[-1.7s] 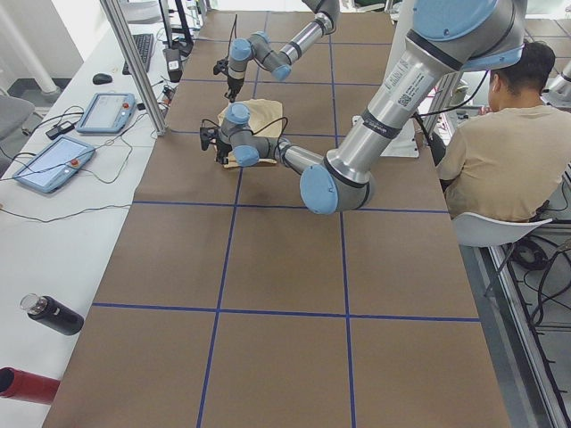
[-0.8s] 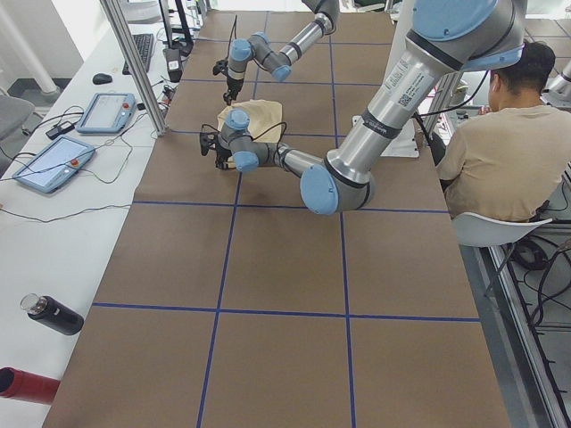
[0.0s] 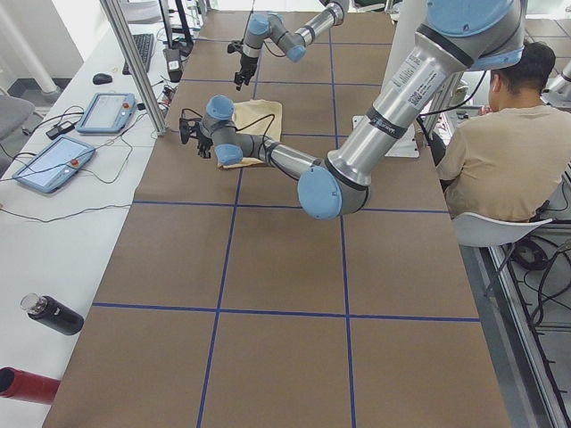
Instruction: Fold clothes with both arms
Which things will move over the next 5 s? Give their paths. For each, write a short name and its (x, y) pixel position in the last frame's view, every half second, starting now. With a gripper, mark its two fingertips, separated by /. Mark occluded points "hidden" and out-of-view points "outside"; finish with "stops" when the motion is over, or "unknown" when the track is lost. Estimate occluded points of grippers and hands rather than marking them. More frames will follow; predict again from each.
pale yellow shirt: (252, 133) (252, 133) (252, 133) (252, 133) (252, 133) (270, 127) (293, 121) (298, 121) stops
robot's left gripper: (201, 154)/(200, 148) (201, 154)/(200, 148) (200, 155)/(200, 150) (200, 159)/(200, 153) (199, 161)/(199, 155) (200, 155)/(200, 149) (214, 141)/(214, 135) (240, 134)/(240, 122) (274, 144)/(271, 124) (289, 151)/(285, 136) (293, 154)/(290, 140)
robot's right gripper: (241, 89)/(248, 85) (262, 94)/(271, 91) (271, 102)/(280, 99) (275, 104)/(280, 102) (278, 104)/(278, 104) (289, 96)/(289, 96) (332, 95)/(332, 95) (358, 93)/(361, 88) (330, 83)/(339, 75) (287, 77)/(298, 69) (274, 78)/(286, 71)

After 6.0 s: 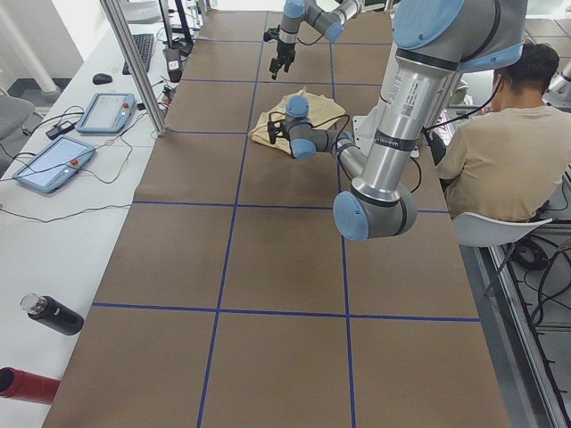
pale yellow shirt: (298, 121) (298, 121) (298, 121) (297, 122) (290, 126) (283, 130) (277, 133) (271, 136) stops
robot's left gripper: (293, 156)/(290, 139) (293, 159)/(290, 145) (293, 160)/(291, 147) (292, 153)/(292, 151) (275, 150)/(275, 149) (231, 147)/(231, 146) (219, 143)/(220, 133) (229, 143)/(230, 128) stops
robot's right gripper: (275, 79)/(286, 72) (275, 80)/(286, 73) (275, 81)/(286, 74) (276, 82)/(286, 74) (275, 82)/(286, 75) (275, 83)/(286, 76) (282, 96)/(293, 90) (292, 109)/(303, 103) (300, 115)/(312, 109) stops

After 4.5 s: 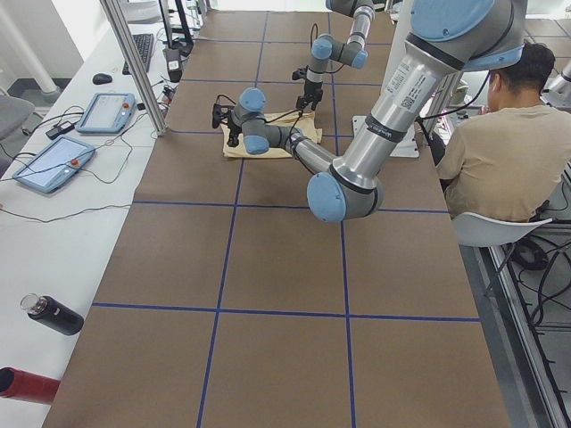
pale yellow shirt: (271, 136) (271, 136) (271, 136) (271, 136) (274, 134) (278, 133) (280, 132) stops
robot's left gripper: (229, 144)/(230, 129) (229, 144)/(230, 129) (230, 144)/(230, 129) (230, 143)/(230, 128) (236, 138)/(235, 123) (284, 137)/(279, 123) (323, 151)/(316, 138) (329, 154)/(322, 143) (329, 154)/(323, 144) (328, 154)/(323, 146) (324, 150)/(324, 149)
robot's right gripper: (301, 116)/(313, 110) (302, 117)/(311, 113) (303, 118)/(310, 115) (305, 117)/(306, 117) (306, 115)/(307, 114) (316, 110)/(317, 110) stops

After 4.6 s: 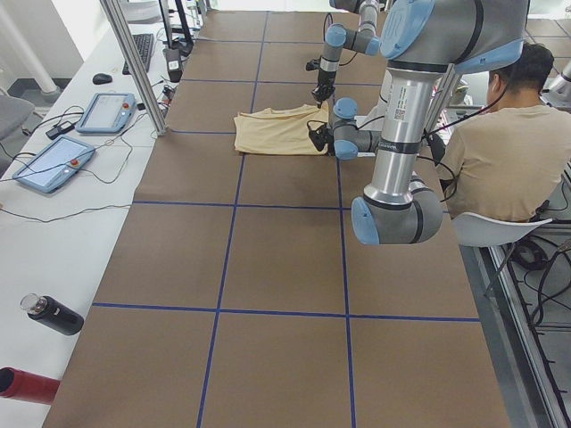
pale yellow shirt: (281, 131) (282, 129) (284, 128) (281, 127) (272, 129) (265, 129) (259, 129) stops
robot's left gripper: (327, 154)/(323, 146) (324, 148)/(324, 148) (329, 137)/(329, 136) (312, 124)/(311, 123) (273, 131)/(273, 130) (254, 138)/(254, 138) (236, 149)/(234, 142) (229, 150)/(224, 133) (227, 152)/(229, 133) (218, 181)/(230, 162) (200, 214)/(219, 196)
robot's right gripper: (320, 108)/(320, 108) (320, 108)/(320, 108) (322, 101)/(322, 101) (310, 95)/(311, 94) (273, 94)/(274, 94) (256, 103)/(257, 103) (237, 108)/(240, 107) (224, 101)/(237, 95) (224, 82)/(236, 75) (234, 47)/(239, 39) (244, 31)/(246, 23)

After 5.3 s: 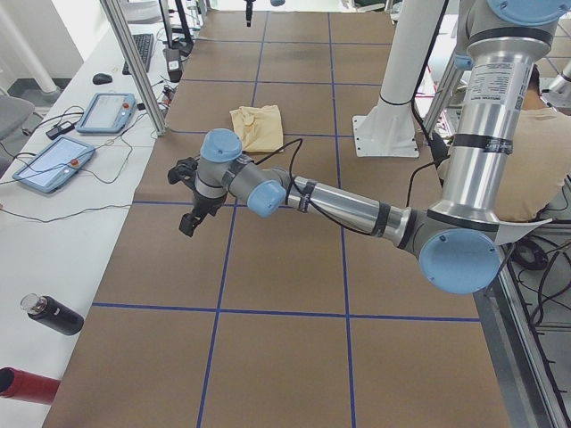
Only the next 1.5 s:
robot's right gripper: (249, 27)/(250, 19) (255, 17)/(255, 10) stops

